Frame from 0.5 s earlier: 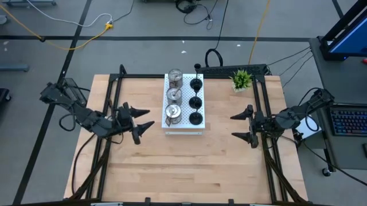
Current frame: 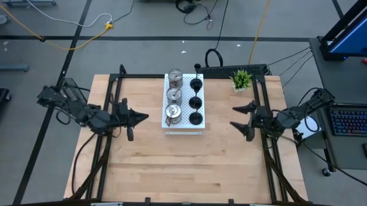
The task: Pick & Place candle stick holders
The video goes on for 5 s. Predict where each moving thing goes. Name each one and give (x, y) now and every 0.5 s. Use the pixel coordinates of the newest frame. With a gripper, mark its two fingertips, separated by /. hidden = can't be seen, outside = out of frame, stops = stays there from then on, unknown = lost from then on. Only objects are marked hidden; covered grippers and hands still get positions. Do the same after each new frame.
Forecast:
robot's left gripper: (150, 116)/(150, 116) (145, 118)/(145, 118) (142, 119)/(142, 119) (140, 116)/(140, 116) (141, 113)/(141, 113) (143, 111)/(143, 111) (145, 113)/(145, 113) (145, 114)/(145, 114) (145, 117)/(146, 118) stops
robot's right gripper: (230, 123)/(232, 110) (237, 115)/(240, 103) (240, 114)/(242, 104) (245, 115)/(245, 115) (241, 124)/(241, 124) (240, 125)/(240, 125) (239, 130)/(239, 130) (235, 133)/(235, 133) (234, 137)/(234, 137) stops

